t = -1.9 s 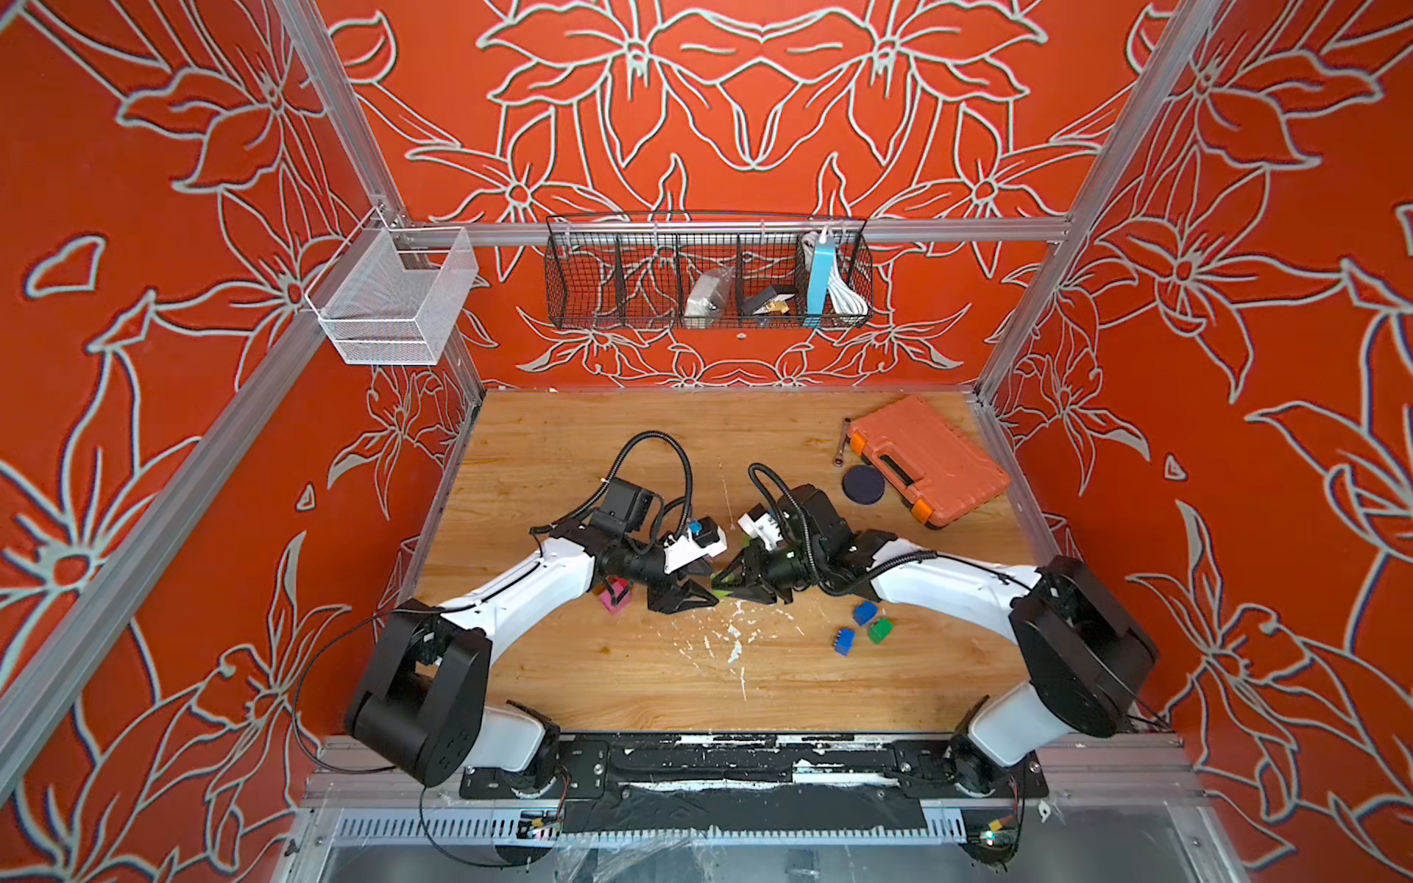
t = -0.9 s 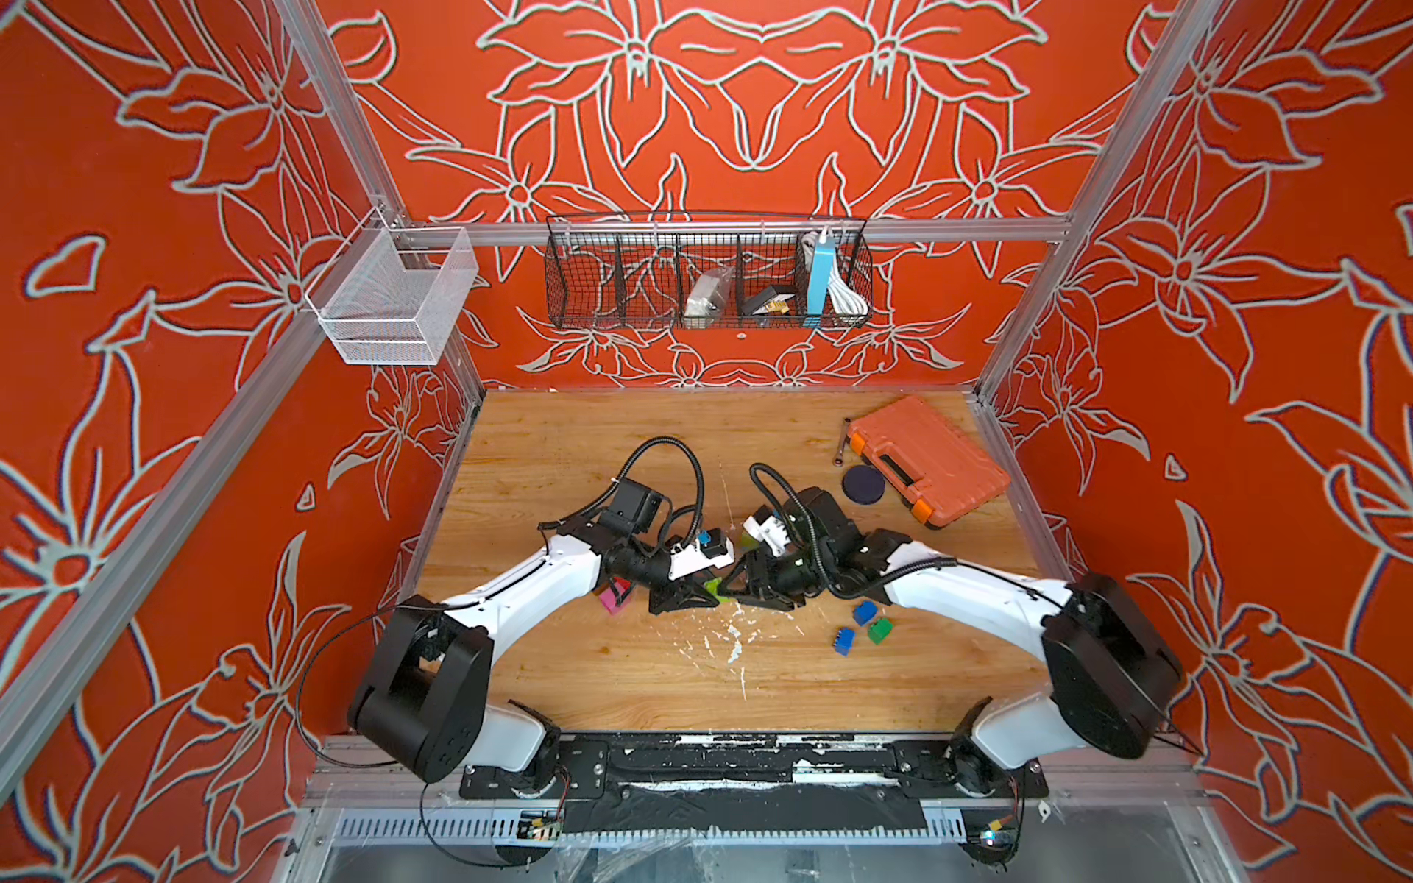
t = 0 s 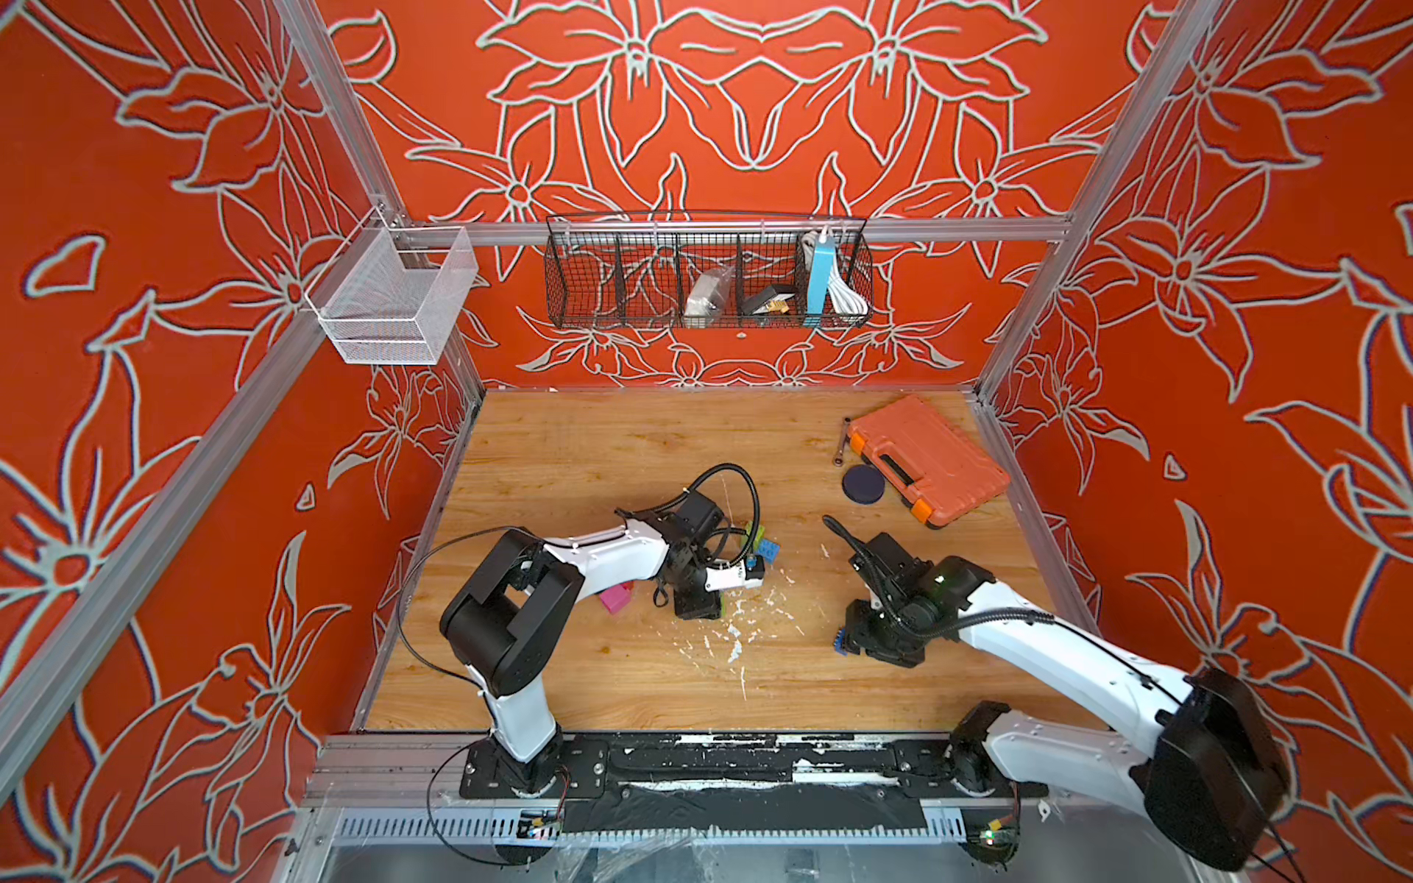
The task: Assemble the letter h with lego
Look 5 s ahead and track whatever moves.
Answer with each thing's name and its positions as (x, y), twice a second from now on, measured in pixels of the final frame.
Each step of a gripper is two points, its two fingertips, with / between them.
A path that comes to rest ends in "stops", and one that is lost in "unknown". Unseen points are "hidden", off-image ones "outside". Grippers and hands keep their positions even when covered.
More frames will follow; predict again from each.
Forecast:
blue lego brick: (843, 640) (841, 640) (787, 619) (750, 607) (742, 607) (726, 598) stops
left gripper: (713, 616)/(713, 598) (729, 616)/(717, 594) (736, 630)/(732, 590) (743, 621)/(742, 593) (744, 618)/(744, 597) (728, 611)/(726, 589) stops
right gripper: (848, 651)/(848, 631) (838, 647)/(840, 629) (786, 627)/(783, 609) (750, 615)/(746, 598) (742, 614)/(738, 596) (788, 614)/(780, 598) (833, 628)/(826, 611) stops

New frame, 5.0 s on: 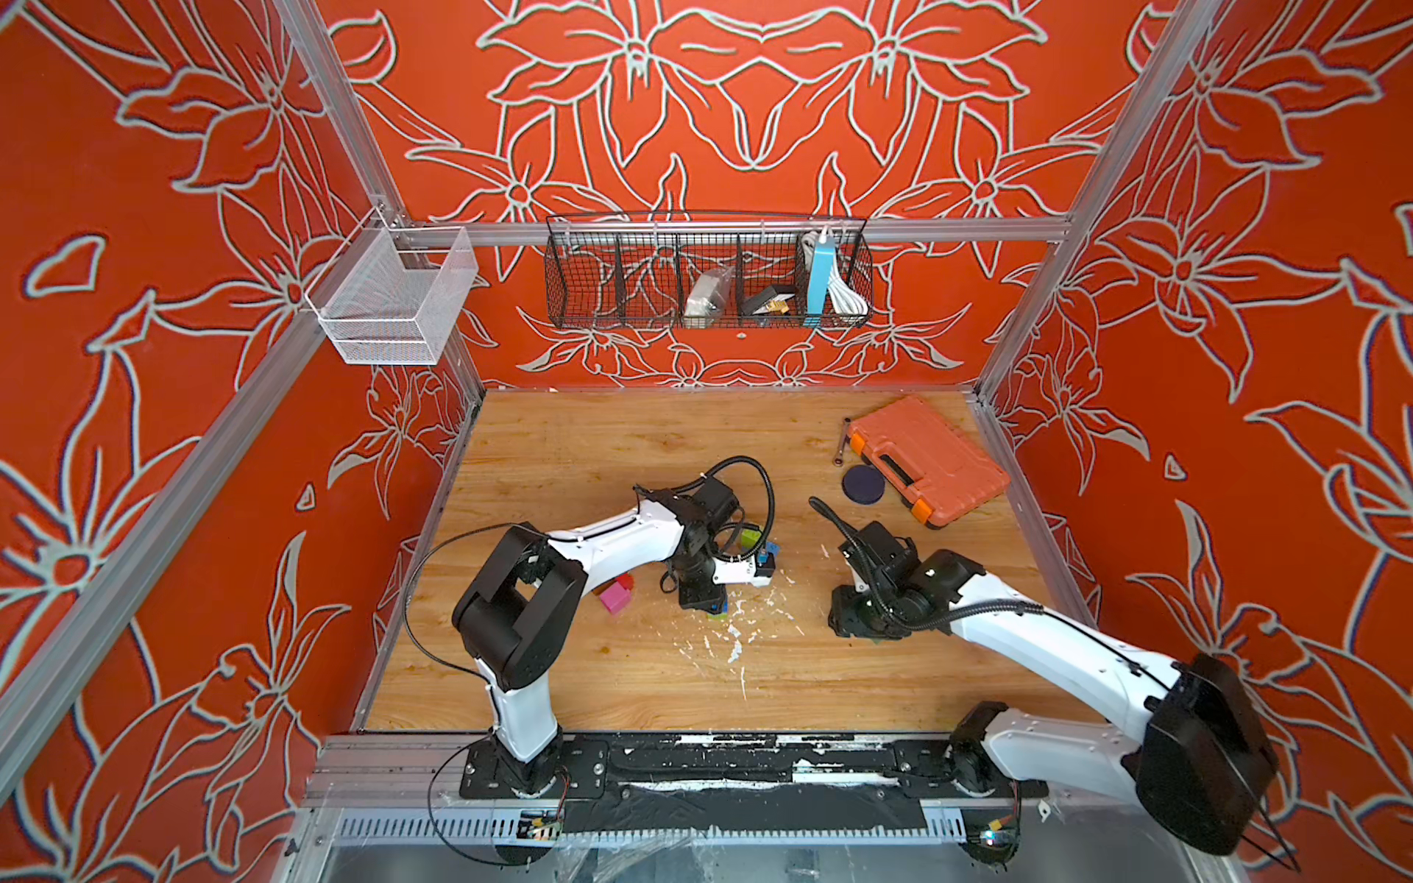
blue lego brick: hidden hidden hidden hidden (865, 614) (865, 614) (865, 614) hidden (793, 573) (764, 566) (753, 563)
left gripper: (720, 609)/(720, 594) (718, 614)/(718, 598) (719, 615)/(720, 600) (721, 617)/(723, 602) (722, 618)/(724, 603) (720, 629)/(722, 611) (718, 618)/(715, 600) (710, 581)/(701, 562) (732, 560)/(741, 546) (744, 568)/(753, 553) (751, 574)/(761, 559)
right gripper: (837, 634)/(830, 616) (835, 631)/(830, 614) (840, 626)/(834, 609) (845, 621)/(839, 603) (861, 618)/(857, 600) (861, 620)/(854, 603) (854, 618)/(848, 600) (840, 616)/(832, 598) (784, 586)/(797, 566) (756, 579)/(767, 558) (751, 581)/(766, 554)

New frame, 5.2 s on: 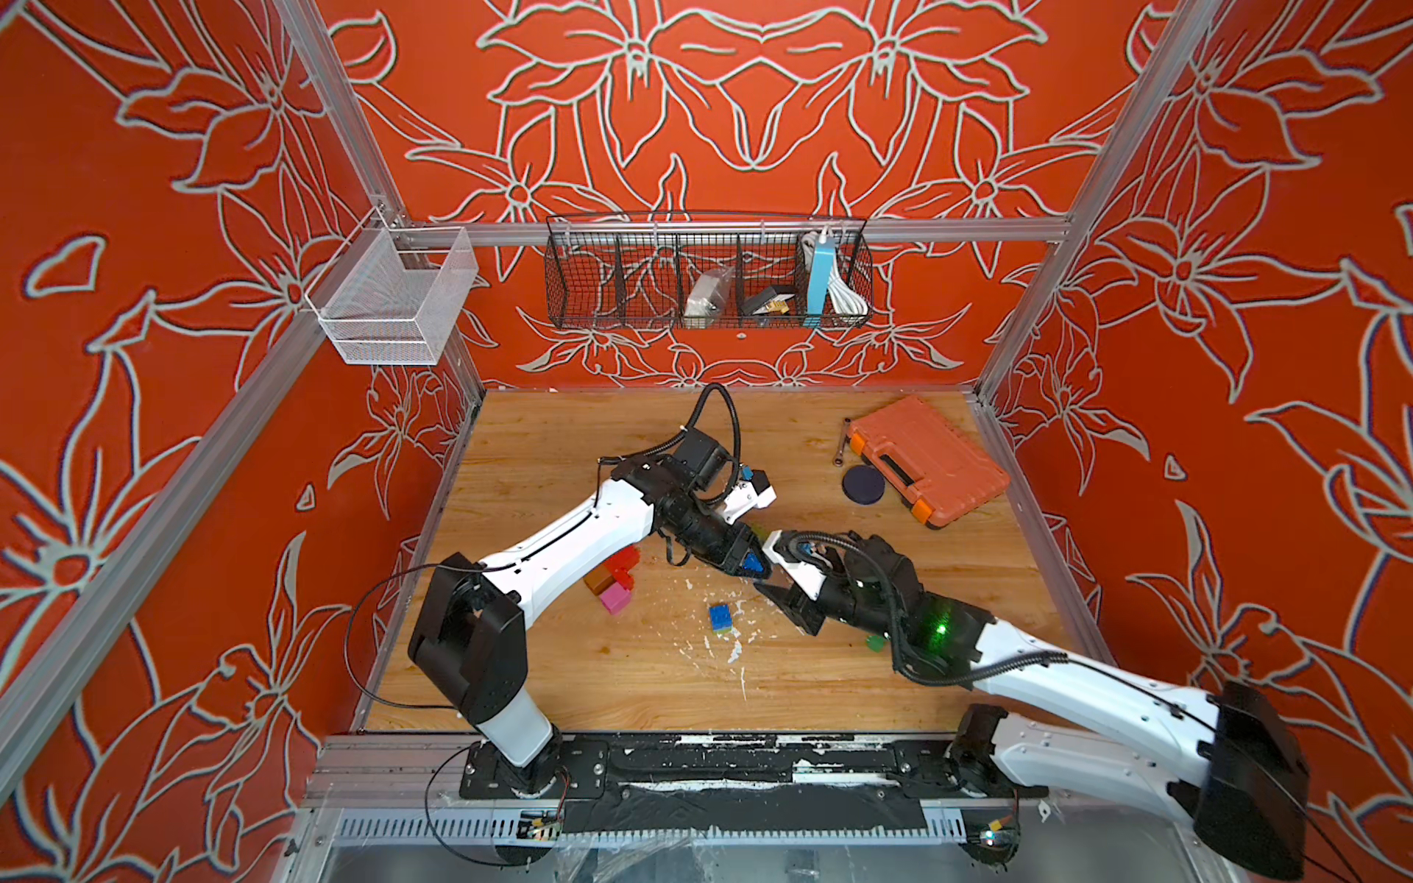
blue lego brick: (753, 563) hidden hidden (775, 634) (775, 634) (775, 634) (775, 634) (775, 634) (775, 634) hidden hidden
dark green lego brick: (876, 638) hidden (876, 638) (874, 637) (846, 630) (792, 615) (777, 608) (776, 615) (777, 630) hidden hidden
left gripper: (753, 576)/(764, 561) (766, 605)/(780, 591) (773, 647)/(788, 631) (760, 630)/(775, 617) (764, 635)/(767, 611) (770, 632)/(769, 603) (776, 619)/(774, 598) (774, 625)/(779, 608) (769, 639)/(786, 626) stops
right gripper: (755, 585)/(773, 554) (824, 619)/(840, 594) (879, 647)/(881, 627) (868, 643)/(865, 626) (844, 635)/(840, 618) (794, 621)/(787, 604) (779, 615)/(773, 597) (804, 605)/(797, 589) (855, 588)/(847, 577) (866, 589)/(857, 578) (869, 591)/(861, 580)

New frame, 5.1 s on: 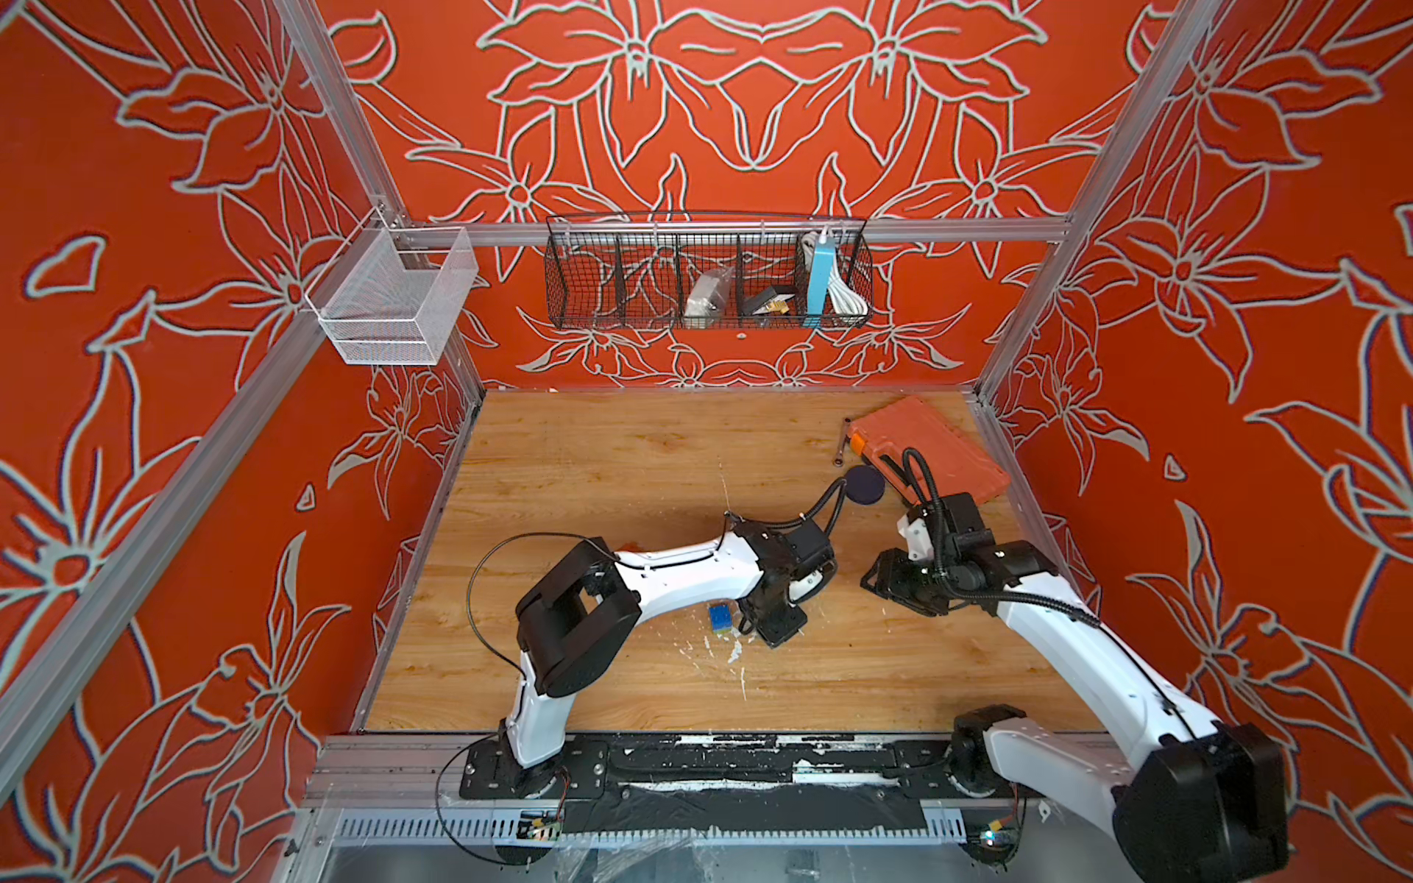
blue lego brick: hidden (777, 636) (777, 636) hidden hidden hidden hidden (775, 607) stops
left gripper: (773, 645)/(795, 627) (776, 645)/(798, 627) (777, 645)/(799, 627) (780, 647)/(802, 630) (781, 643)/(803, 627) (780, 634)/(802, 619) (773, 620)/(795, 607) (719, 569)/(740, 557) (630, 536)/(644, 517) (588, 540)/(597, 514) (578, 529)/(579, 501)
right gripper: (870, 592)/(861, 581) (868, 593)/(859, 582) (866, 595)/(857, 584) (865, 597)/(857, 586) (871, 595)/(862, 583) (879, 590)/(870, 577) (883, 588)/(873, 574) (843, 577)/(827, 558) (784, 562)/(763, 542) (765, 558)/(743, 542) (772, 549)/(750, 533)

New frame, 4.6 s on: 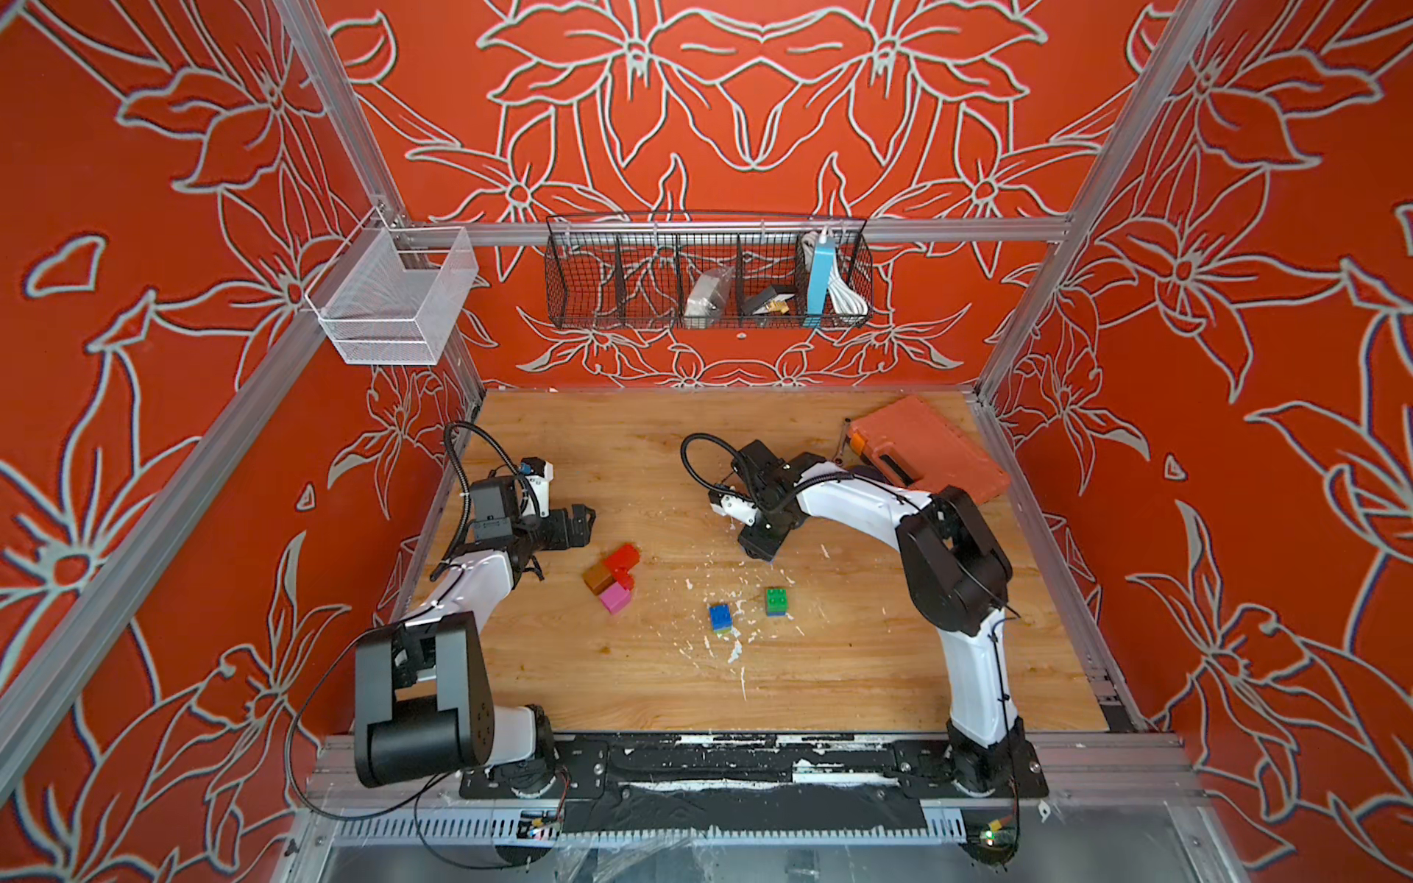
blue lego brick: (775, 607) (775, 607) (775, 607) (775, 607) (775, 607) (775, 607) (775, 607) (775, 607) hidden (689, 634) (690, 637)
dark green lego brick: (775, 598) (775, 598) (775, 598) (775, 598) (775, 598) (775, 598) (775, 598) (775, 601) hidden (689, 627) (690, 630)
lime and light blue lego piece: hidden (766, 539) (795, 588) (792, 592) (787, 592) (784, 592) (784, 592) (784, 594) (752, 582) (710, 607) (700, 620)
right gripper: (766, 558)/(744, 543) (773, 547)/(751, 532) (810, 601)/(786, 586) (809, 603)/(786, 589) (804, 602)/(783, 589) (801, 600)/(782, 589) (801, 602)/(780, 591) (800, 605)/(778, 596) (772, 595)/(750, 586) (727, 617)/(705, 610) (714, 629)/(692, 622)

